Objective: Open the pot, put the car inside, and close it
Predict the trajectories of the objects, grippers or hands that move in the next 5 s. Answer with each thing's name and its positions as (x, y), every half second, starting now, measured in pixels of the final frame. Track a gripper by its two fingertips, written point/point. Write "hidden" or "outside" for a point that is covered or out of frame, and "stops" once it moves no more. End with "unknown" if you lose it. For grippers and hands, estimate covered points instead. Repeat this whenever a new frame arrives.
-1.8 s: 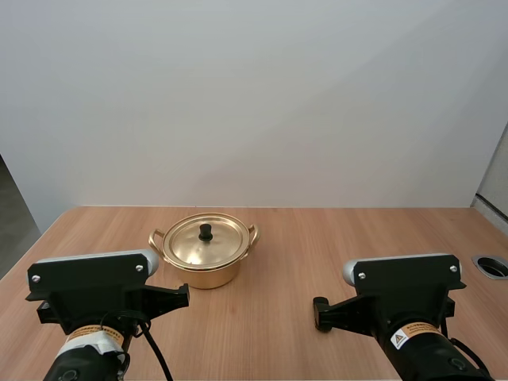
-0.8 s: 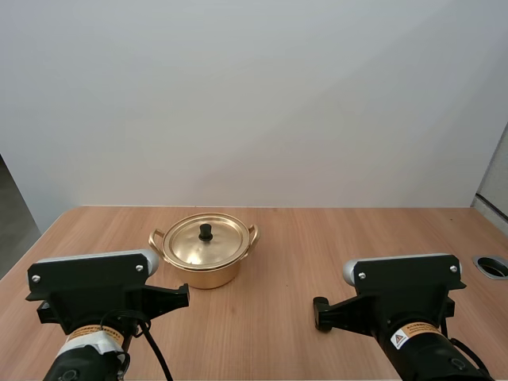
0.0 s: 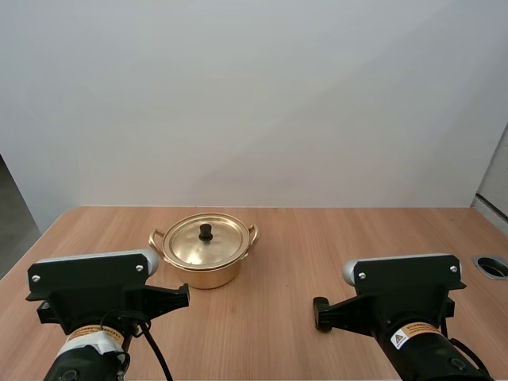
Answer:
gold pot lid with black knob: (206, 240) (206, 240) (206, 240) (206, 240) (206, 240) (206, 240) (206, 240) (206, 240) (206, 226) (182, 152) (145, 47)
robot's left gripper: (135, 268)/(135, 268) (126, 251)/(126, 251) (106, 210)/(106, 210) (167, 195)/(167, 195) (172, 175)/(207, 191) (181, 217)/(211, 224) (189, 221)/(216, 233) (192, 222)/(216, 235) (201, 231)/(212, 236) (185, 147)/(199, 151) (117, 11)/(142, 17)
robot's right gripper: (362, 281)/(362, 281) (374, 261)/(374, 261) (419, 186)/(419, 186) (378, 236)/(378, 236) (346, 239)/(346, 239) (350, 238)/(350, 238) (353, 238)/(353, 238) (356, 238)/(356, 238) (356, 238)/(356, 238) (351, 248)/(351, 248) (318, 275)/(356, 265)

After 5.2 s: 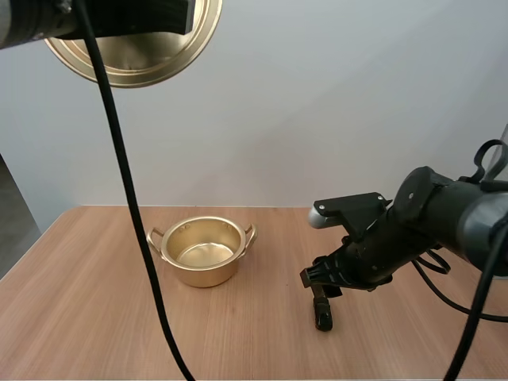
gold pot lid with black knob: (130, 9) (132, 11) (134, 13) (136, 14) (135, 9) (134, 4) (153, 1) (154, 0) (152, 17) (154, 41) (161, 76)
small black toy car: (322, 314) (322, 314) (322, 314) (319, 306) (306, 262) (292, 219) (228, 207) (204, 235) (199, 247) (195, 254) (192, 260)
robot's left gripper: outside outside outside outside outside outside outside outside outside outside (148, 83)/(170, 89)
robot's right gripper: (316, 290)/(352, 282) (310, 295)/(343, 287) (308, 308)/(338, 299) (312, 315)/(340, 304) (320, 320)/(334, 314) (293, 230)/(306, 223) (215, 203)/(228, 195) (195, 250)/(207, 240) (196, 252)/(210, 239) (215, 209)/(216, 209) (305, 155)/(305, 154)

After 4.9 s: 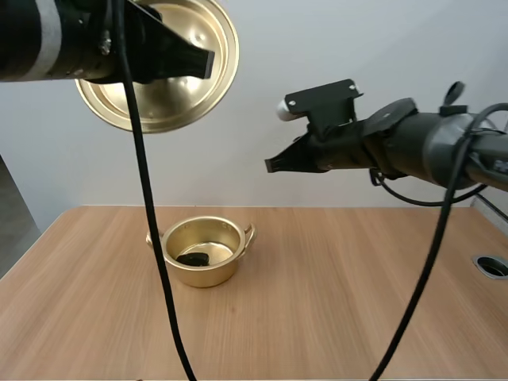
gold pot lid with black knob: (156, 61) (177, 136) (198, 210) (203, 233) (203, 236) stops
robot's left gripper: (131, 34)/(158, 41) (167, 176)/(181, 182) (199, 206)/(209, 213) (202, 221)/(211, 228) (202, 226)/(211, 232) (201, 226)/(211, 233) (193, 193)/(220, 207) (209, 120)/(246, 135) (139, 56)/(202, 75) (98, 155)/(165, 166) (105, 227)/(160, 235)
robot's right gripper: (267, 168)/(267, 168) (370, 153)/(370, 153) (383, 143)/(383, 143) (385, 142)/(385, 142) (385, 142)/(385, 142) (385, 142)/(385, 142) (385, 144)/(385, 144) (377, 150)/(377, 150) (355, 141)/(355, 141) (348, 191)/(348, 191) (374, 193)/(374, 193)

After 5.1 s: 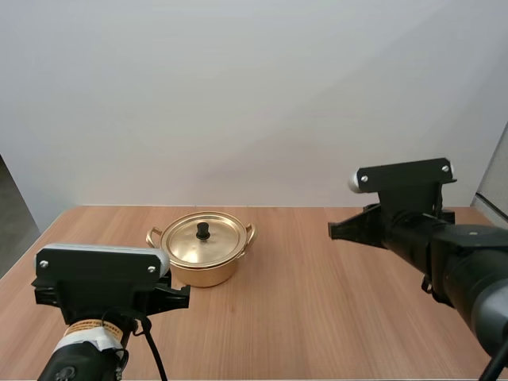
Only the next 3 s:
robot's left gripper: (109, 255)/(161, 257) (106, 274)/(157, 268) (134, 273)/(138, 272) stops
robot's right gripper: (372, 209)/(372, 209) (371, 244)/(371, 244) (371, 220)/(371, 220) (421, 180)/(421, 180) (390, 234)/(390, 234) (391, 230)/(391, 230) (339, 271)/(339, 271)

